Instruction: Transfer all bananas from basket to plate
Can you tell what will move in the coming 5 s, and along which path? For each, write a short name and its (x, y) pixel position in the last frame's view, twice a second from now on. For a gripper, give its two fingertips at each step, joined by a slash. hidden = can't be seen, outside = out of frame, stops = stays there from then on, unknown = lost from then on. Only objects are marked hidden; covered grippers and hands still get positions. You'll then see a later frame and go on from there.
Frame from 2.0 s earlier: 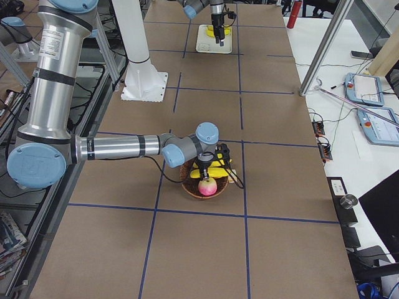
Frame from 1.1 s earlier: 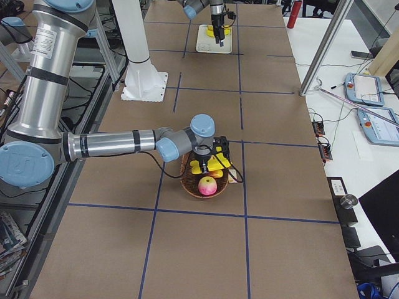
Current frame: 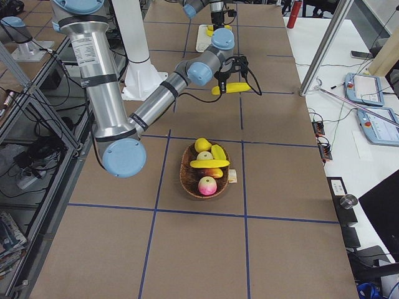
yellow banana: (231, 88) (220, 72) (209, 55) (208, 54) (207, 54) (206, 55) (210, 51) (213, 46) (217, 41) stops
robot's left gripper: (218, 44)/(223, 45) (218, 45)/(223, 43) (216, 48)/(220, 46) (213, 53)/(217, 50) (210, 57)/(213, 54) (208, 59)/(210, 58) (209, 59)/(210, 58) (217, 57)/(219, 58) (220, 46)/(221, 49) (219, 39)/(220, 42) (219, 38)/(221, 41)
robot's right gripper: (221, 86)/(222, 93) (209, 64)/(209, 70) (200, 54)/(200, 60) (198, 52)/(199, 58) (198, 52)/(199, 58) (199, 51)/(199, 58) (198, 45)/(199, 60) (203, 47)/(203, 61) (205, 53)/(205, 67) stops

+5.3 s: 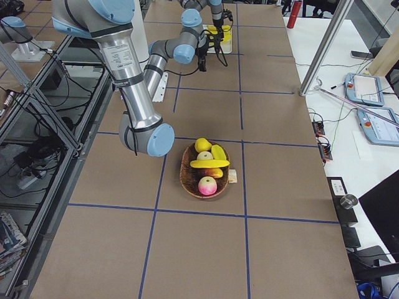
yellow banana: (209, 164) (209, 164) (209, 164) (209, 164) (209, 164) (209, 164) (209, 164) (209, 164) (211, 162) (217, 156) (229, 126)
robot's left gripper: (220, 36)/(222, 41) (220, 32)/(221, 39) (217, 40)/(219, 44) (213, 45)/(215, 48) (212, 46)/(214, 49) stops
robot's right gripper: (205, 56)/(205, 71) (204, 69)/(203, 83) (198, 92)/(200, 106) (200, 117)/(202, 133) (201, 146)/(203, 164) (200, 156)/(200, 174) (198, 157)/(198, 174) (200, 157)/(201, 173) (200, 159)/(201, 169) (205, 154)/(205, 161) (216, 126)/(217, 134)

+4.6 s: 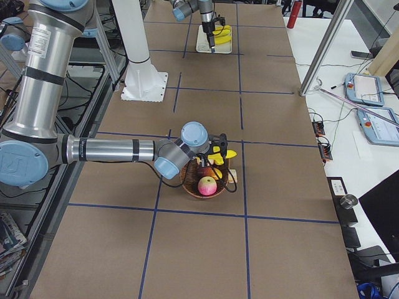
yellow banana: (218, 156) (231, 122) (227, 94) (221, 69) (215, 62) (212, 59) (211, 59) (210, 59) (210, 58) (213, 53) (215, 47)
robot's left gripper: (211, 49)/(214, 52) (212, 49)/(214, 52) (212, 49)/(214, 51) (212, 52)/(215, 50) (214, 56)/(218, 54) (216, 59)/(220, 58) (214, 60)/(217, 59) (212, 61)/(215, 60) (212, 64)/(213, 64) (213, 64)/(214, 64) (219, 60)/(220, 61)
robot's right gripper: (205, 152)/(206, 160) (217, 122)/(218, 129) (221, 88)/(222, 95) (210, 68)/(211, 74) (203, 61)/(204, 67) (200, 58)/(201, 64) (199, 58)/(200, 64) (199, 58)/(200, 64) (198, 55)/(200, 65) (197, 51)/(199, 67) (197, 52)/(199, 67)

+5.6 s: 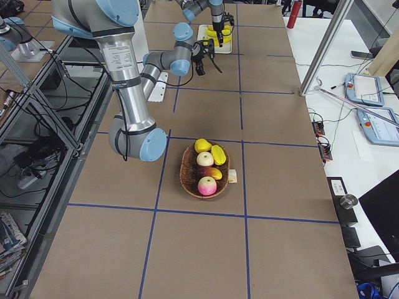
robot's left gripper: (221, 45)/(221, 47) (220, 40)/(221, 43) (220, 41)/(221, 44) (222, 34)/(224, 41) (229, 19)/(229, 26) outside/(233, 5) outside outside stops
robot's right gripper: (203, 58)/(204, 73) (204, 60)/(204, 75) (204, 60)/(205, 75) (211, 68)/(212, 82) (218, 98)/(222, 112) (230, 140)/(237, 158) (229, 168)/(235, 188) (225, 183)/(228, 205) (225, 187)/(226, 210) stops

